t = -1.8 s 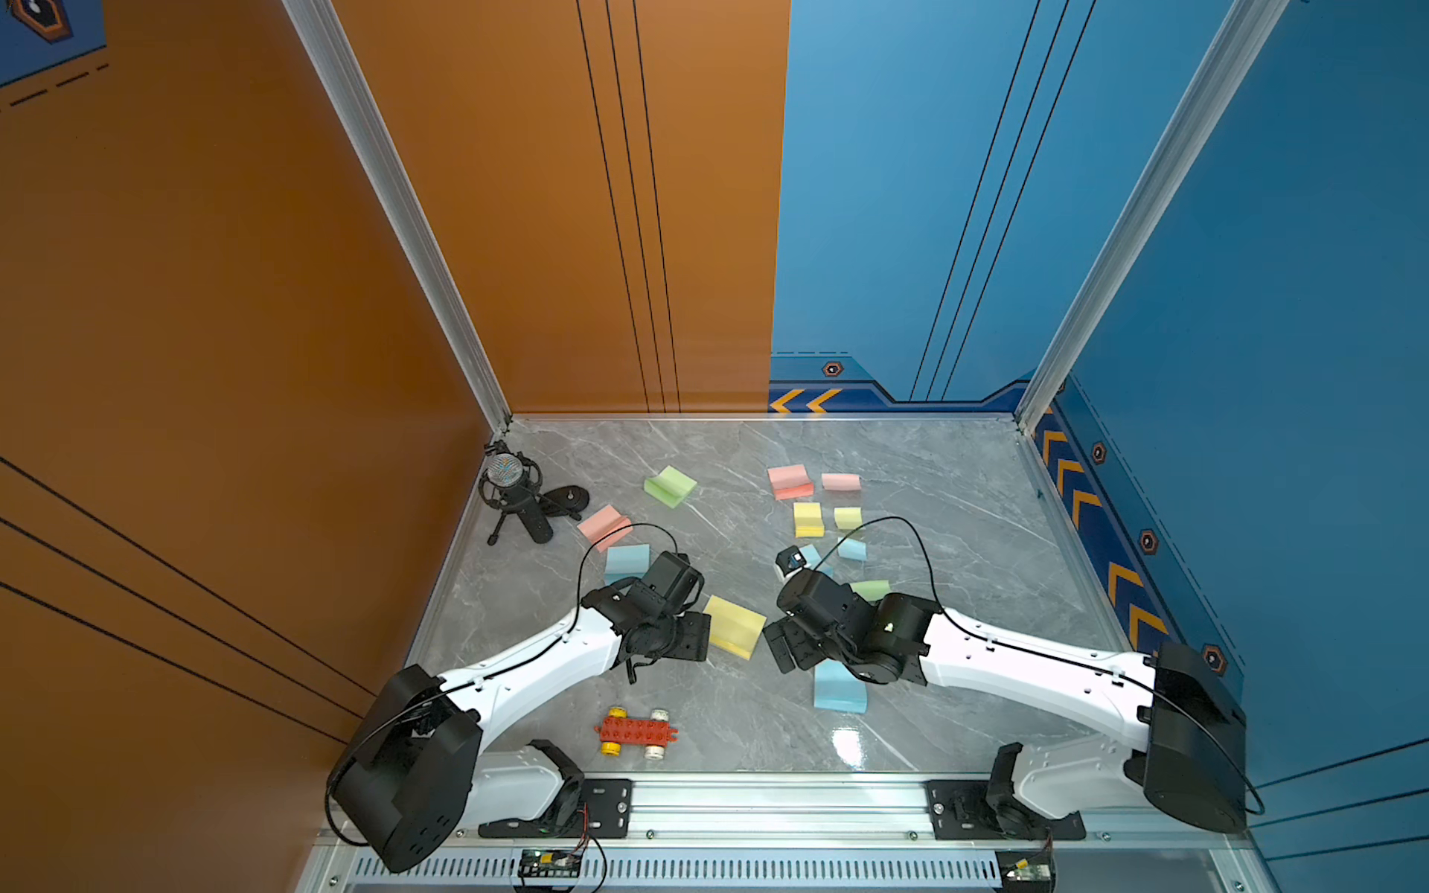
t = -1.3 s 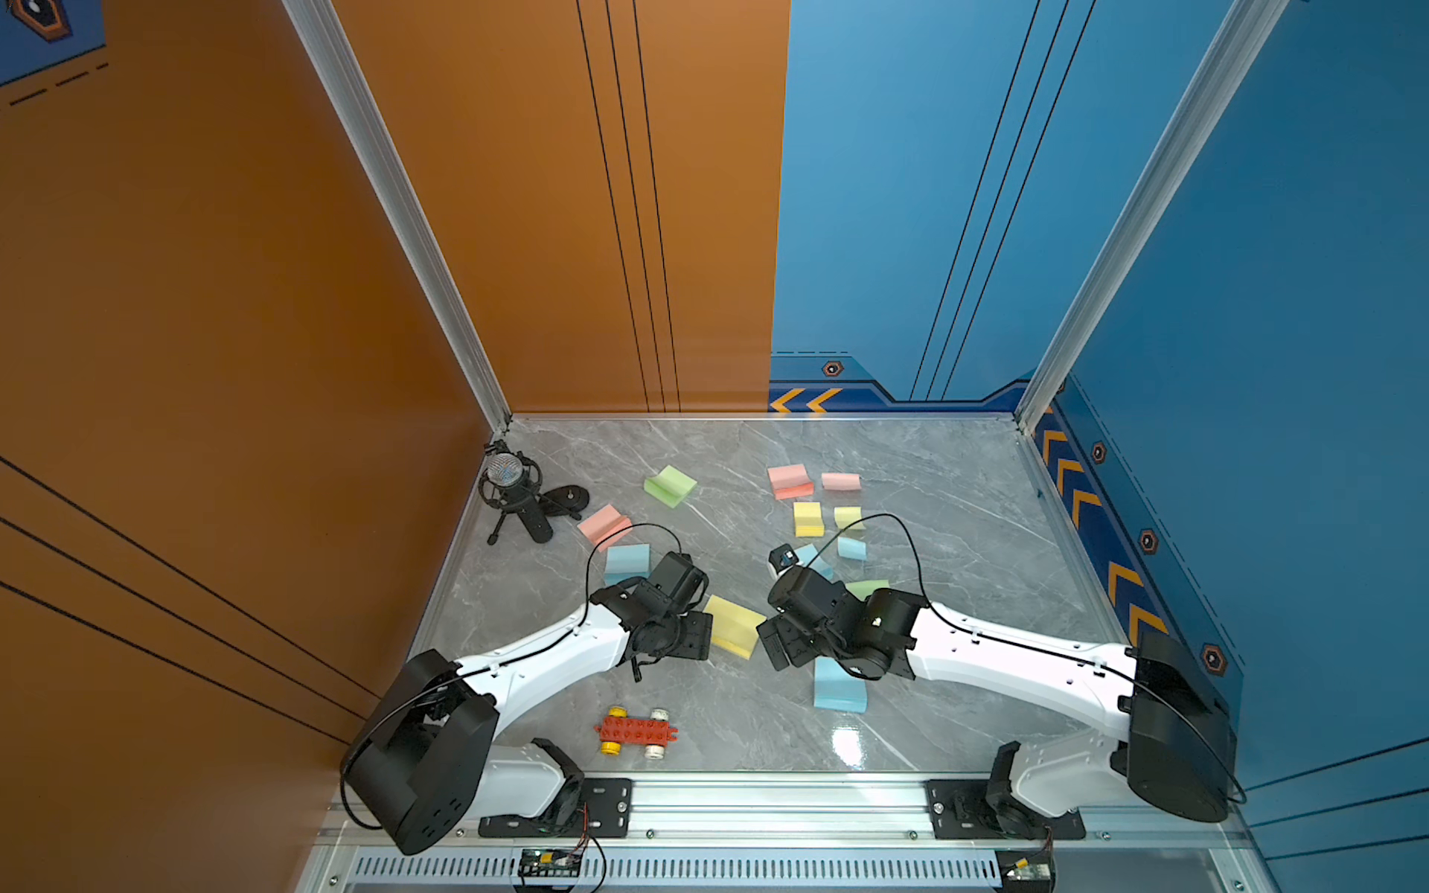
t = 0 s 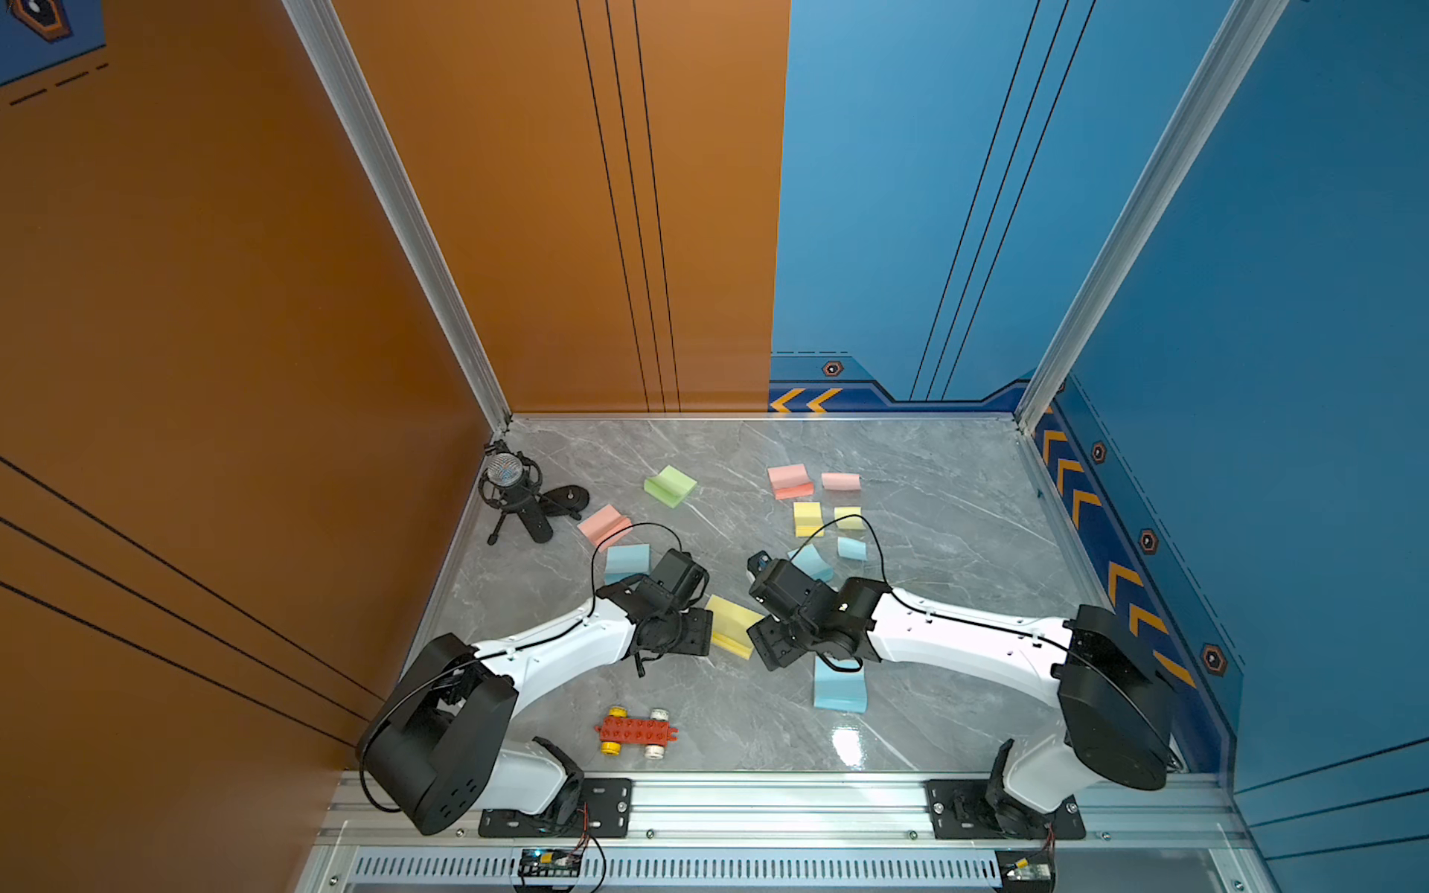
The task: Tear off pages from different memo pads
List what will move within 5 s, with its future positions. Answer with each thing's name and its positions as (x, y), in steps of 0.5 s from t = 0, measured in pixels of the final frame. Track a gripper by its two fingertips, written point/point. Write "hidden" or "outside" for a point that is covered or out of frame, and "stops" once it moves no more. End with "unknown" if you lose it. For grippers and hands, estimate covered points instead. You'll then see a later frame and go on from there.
robot's left gripper: (671, 633)/(708, 636) (670, 631)/(707, 634) (670, 630)/(707, 633) (669, 629)/(707, 632) (654, 622)/(693, 623) (638, 621)/(677, 618) (634, 622)/(673, 619) (654, 619)/(690, 613) (679, 609)/(710, 603) stops
robot's right gripper: (757, 641)/(795, 615) (735, 644)/(767, 623) (738, 638)/(771, 618) (732, 638)/(764, 618) (730, 628)/(754, 605) (731, 629)/(746, 606) (731, 615)/(744, 591) (737, 616)/(749, 595) (735, 623)/(751, 602) (729, 609)/(746, 590) (732, 607)/(749, 588)

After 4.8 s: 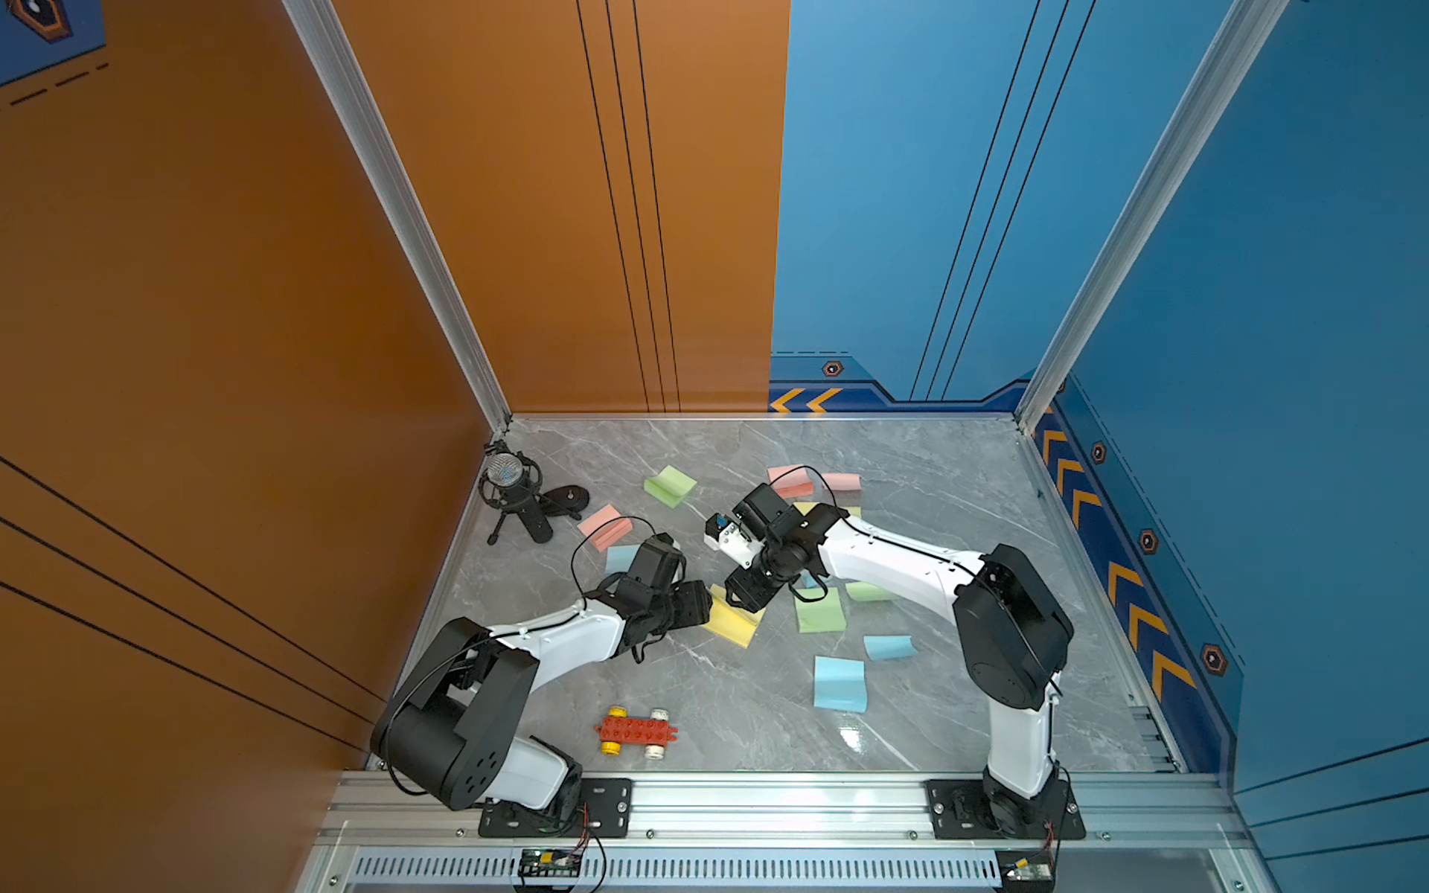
robot's left gripper: (681, 607)/(711, 601) (681, 607)/(711, 601) (679, 609)/(711, 603) (679, 610)/(711, 603) (679, 610)/(710, 604) (679, 611)/(710, 604) (679, 611)/(710, 604) (678, 612)/(709, 606) (665, 603)/(701, 597) (706, 604)/(741, 616) (736, 624)/(739, 626)
robot's right gripper: (730, 602)/(747, 583) (733, 608)/(750, 590) (738, 612)/(755, 594) (732, 616)/(750, 596) (731, 617)/(750, 596) (733, 621)/(753, 598) (730, 619)/(749, 597) (728, 618)/(738, 607) (743, 596)/(744, 595) (747, 612)/(747, 611) (764, 612)/(763, 612)

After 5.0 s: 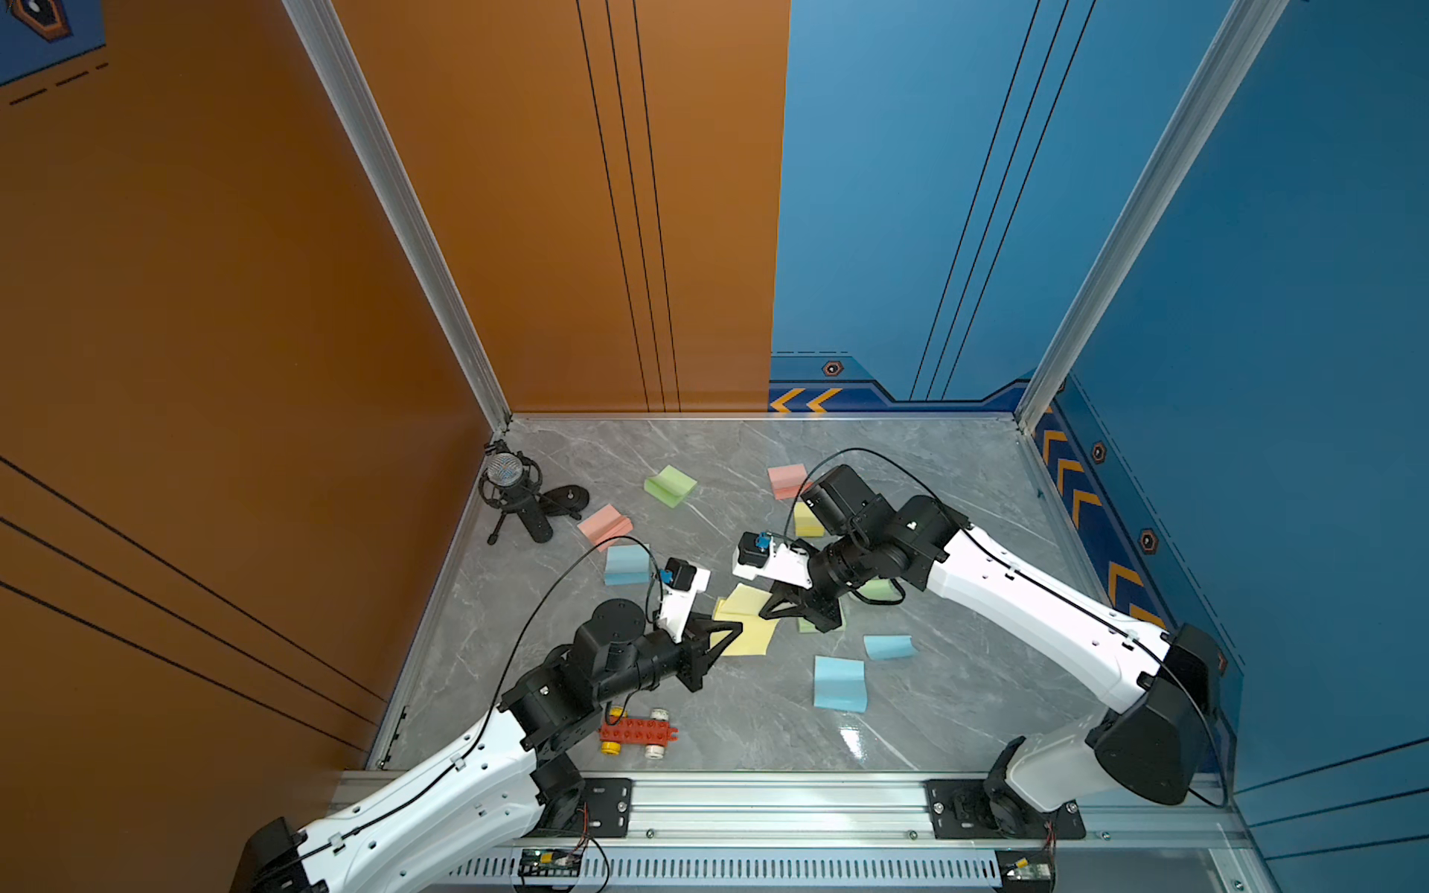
large yellow memo pad: (744, 627) (683, 612) (656, 605) (645, 586) (646, 530) (683, 459) (688, 460) (661, 518) (679, 518) stops
yellow memo page: (753, 605) (755, 511) (735, 496) hidden (740, 515) stops
green memo pad: (670, 484) (670, 484) (670, 484) (670, 484) (670, 484) (670, 484) (670, 484) (639, 534) (630, 542) stops
green memo page: (670, 484) (670, 484) (670, 484) (670, 484) (670, 484) (670, 484) (670, 484) (639, 534) (630, 542) stops
robot's left gripper: (737, 625)/(740, 627) (679, 614)/(684, 614) (654, 608)/(659, 608) (648, 606)/(652, 605) (659, 534)/(663, 533) (684, 441)/(687, 440) (684, 454)/(687, 452) (652, 515)/(655, 513) (670, 513)/(674, 512) (668, 512)/(694, 501) (627, 496)/(663, 486)
robot's right gripper: (763, 614)/(763, 614) (773, 526)/(773, 525) (746, 502)/(746, 501) (747, 520)/(746, 506) (763, 542)/(764, 524) (781, 587)/(790, 562) (791, 611)/(802, 583) (796, 667)/(806, 636) (805, 658)/(818, 629) (804, 642)/(818, 612) (794, 662)/(808, 629)

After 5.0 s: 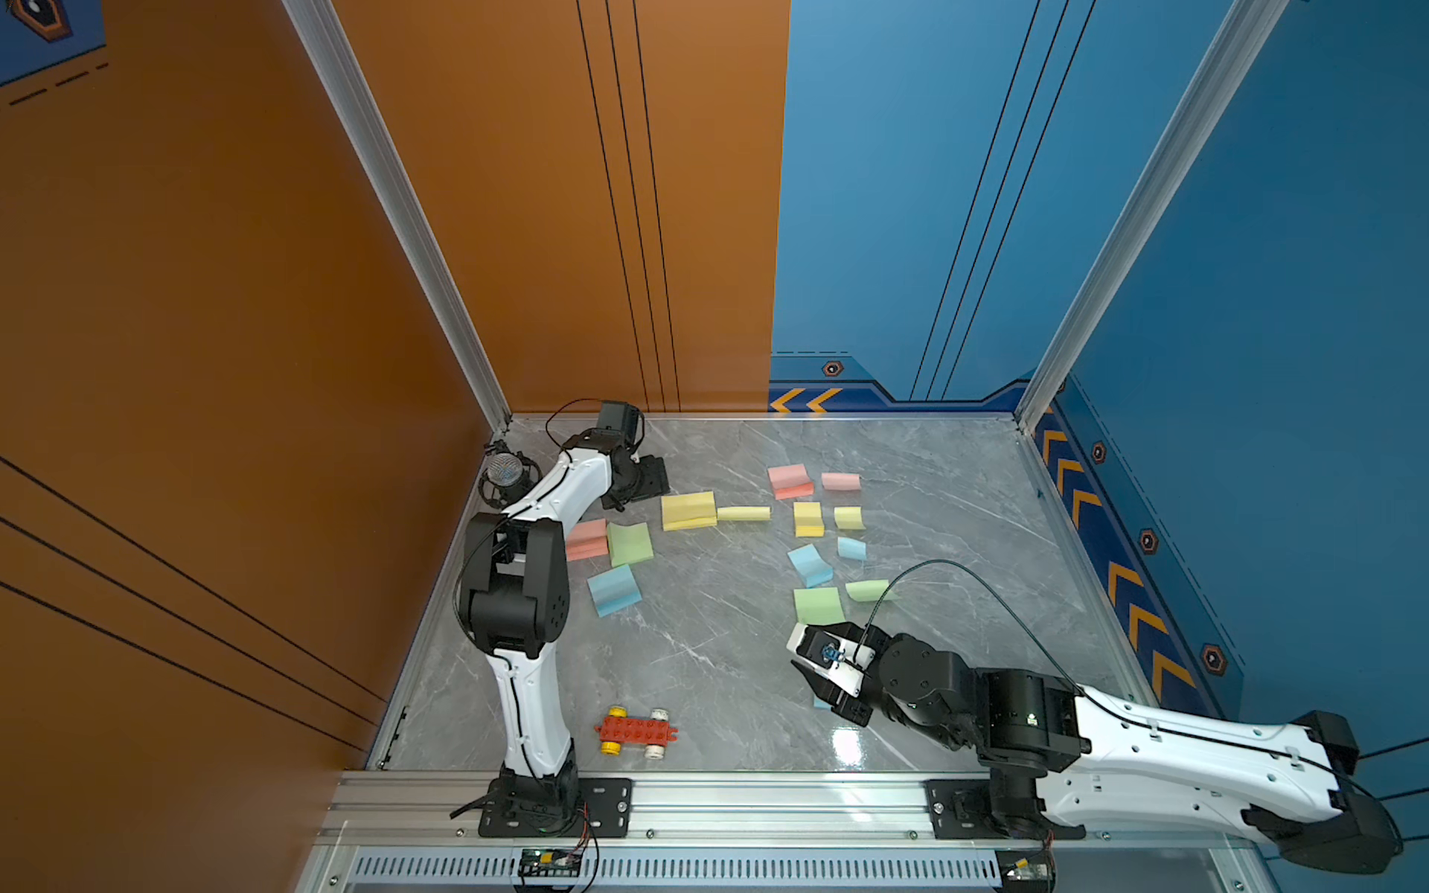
green memo pad: (630, 542) (632, 558) (643, 578) (645, 580) (690, 643) (710, 654) stops
green memo page: (630, 542) (632, 558) (643, 578) (645, 580) (690, 643) (710, 654) stops
blue memo pad: (614, 589) (610, 601) (608, 618) (607, 621) (607, 636) hidden (601, 627) stops
robot's left gripper: (627, 496)/(663, 486) (631, 551)/(661, 542) (666, 601)/(700, 597) (620, 548)/(653, 537) (673, 621)/(709, 617) (671, 632)/(703, 627) (668, 668)/(693, 666) (682, 659)/(708, 658) (653, 652)/(684, 648) (648, 668)/(675, 666) (647, 668)/(675, 664)
robot's right gripper: (794, 662)/(808, 629) (791, 670)/(806, 636) (786, 664)/(802, 630) (782, 666)/(806, 622) (783, 655)/(808, 613) (793, 625)/(816, 612) (735, 669)/(748, 667) (714, 634)/(726, 634) (711, 607)/(727, 604) stops

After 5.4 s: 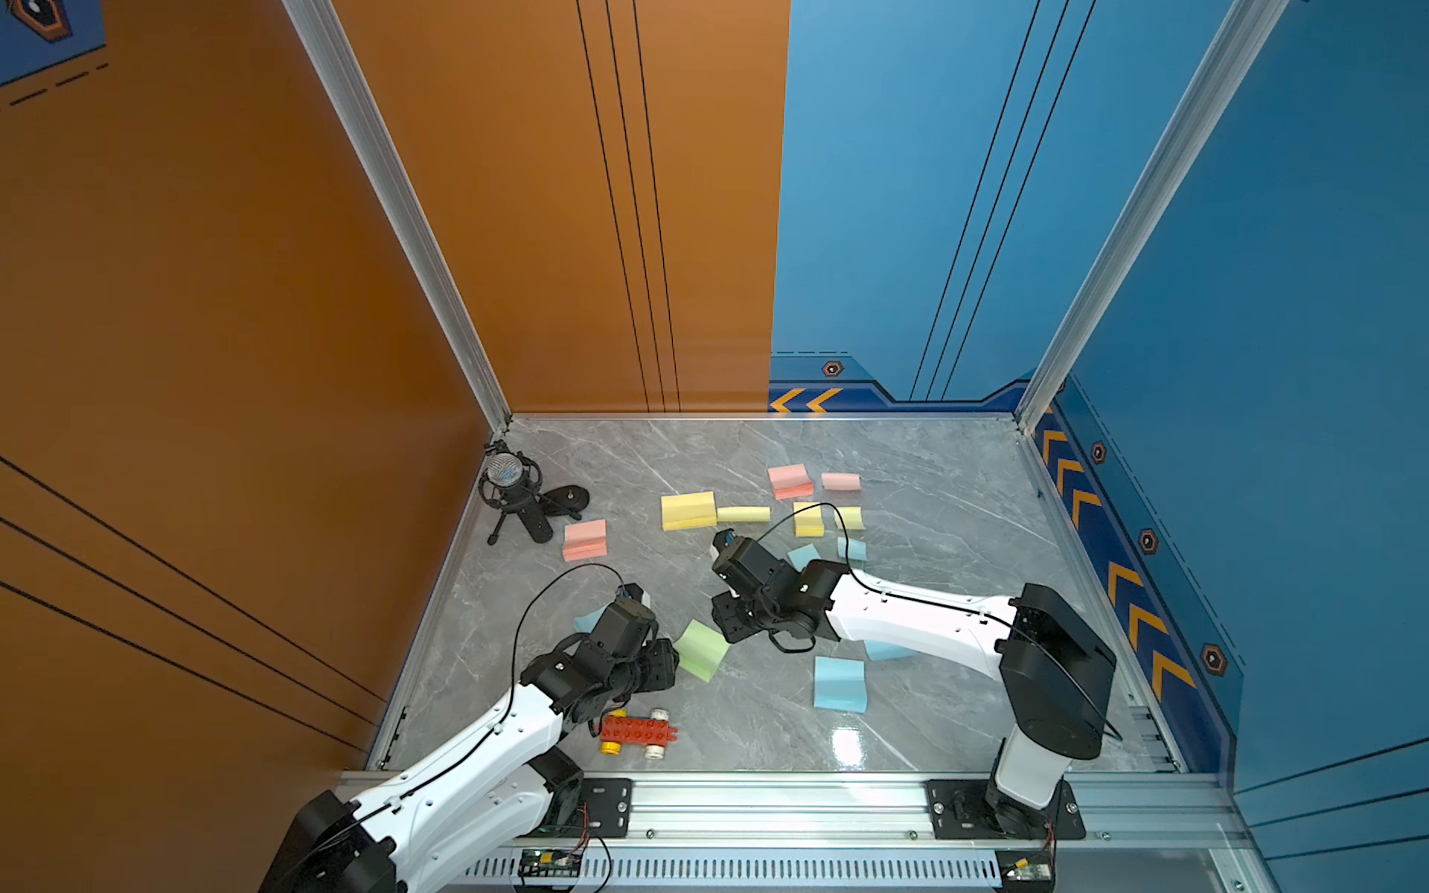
robot's right gripper: (714, 616)/(737, 606) (715, 623)/(737, 612) (712, 631)/(734, 620) (711, 636)/(733, 624) (712, 638)/(734, 625) (712, 639)/(735, 626) (711, 641)/(733, 628) (711, 643)/(733, 629) (713, 646)/(736, 632) (707, 652)/(727, 640) (700, 664)/(719, 652)

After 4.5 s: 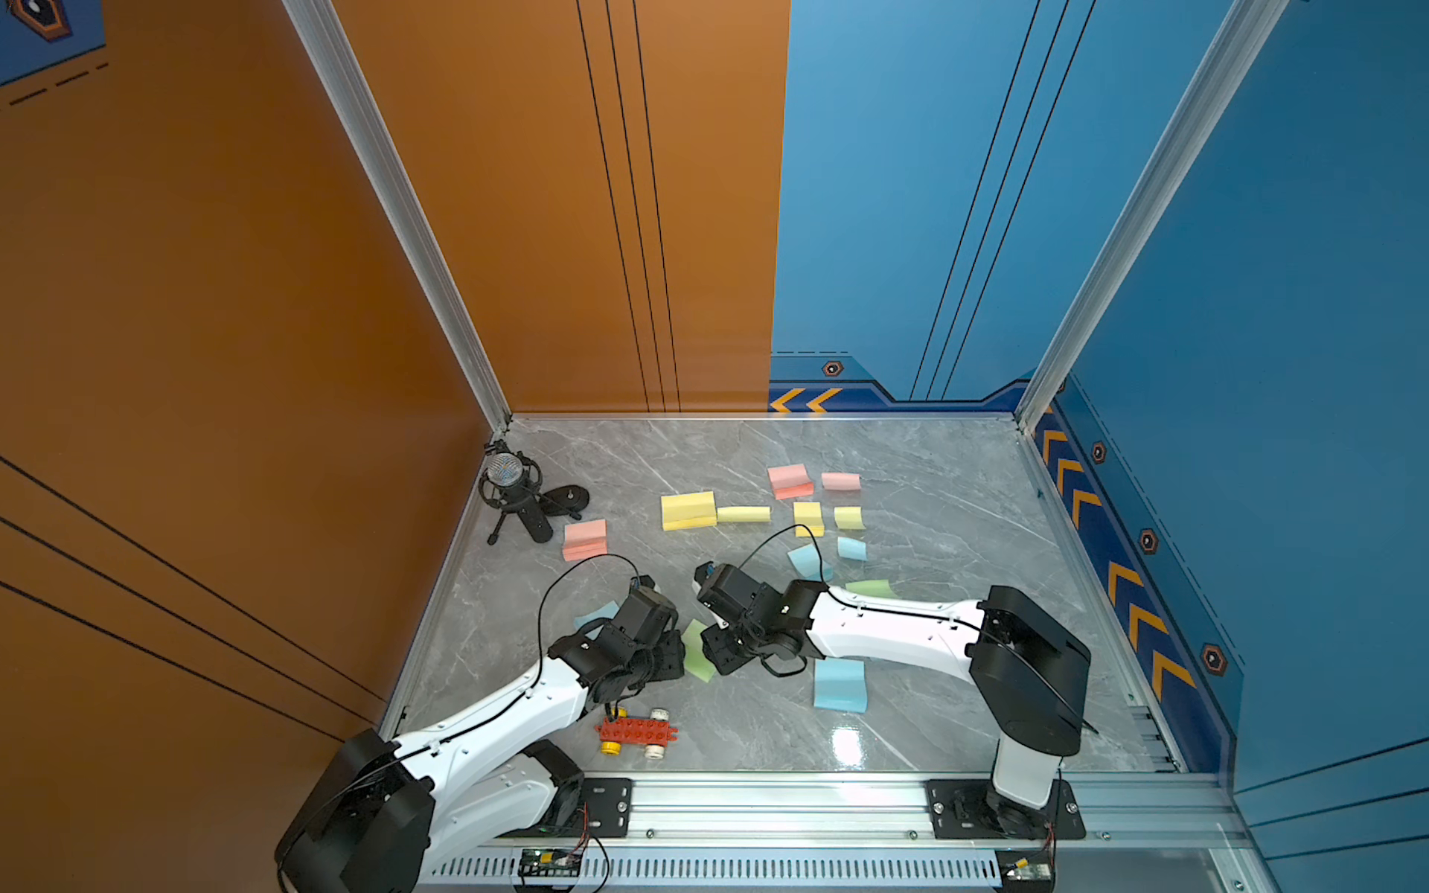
green memo pad: (701, 650) (701, 650) (701, 650) (701, 650) (701, 647) (723, 598) (728, 647) (725, 644) (702, 622) (643, 601) (641, 601)
green memo page: (701, 650) (701, 650) (701, 650) (701, 650) (701, 647) (723, 598) (730, 643) (733, 636) (742, 586) (736, 518) (750, 536)
robot's left gripper: (658, 655)/(684, 652) (659, 655)/(687, 652) (658, 655)/(687, 652) (659, 654)/(688, 651) (660, 644)/(689, 641) (671, 629)/(709, 631) (692, 615)/(724, 637) (724, 642)/(736, 654) (697, 619)/(702, 620) (644, 611)/(648, 610) (643, 610)/(648, 609)
robot's right gripper: (705, 653)/(726, 641) (699, 664)/(719, 652) (695, 665)/(716, 653) (689, 648)/(709, 638) (705, 638)/(706, 638) (727, 599)/(727, 598) (737, 632)/(737, 632) (749, 637)/(749, 636) (763, 582)/(763, 582) (751, 525)/(750, 524) (754, 544)/(754, 543)

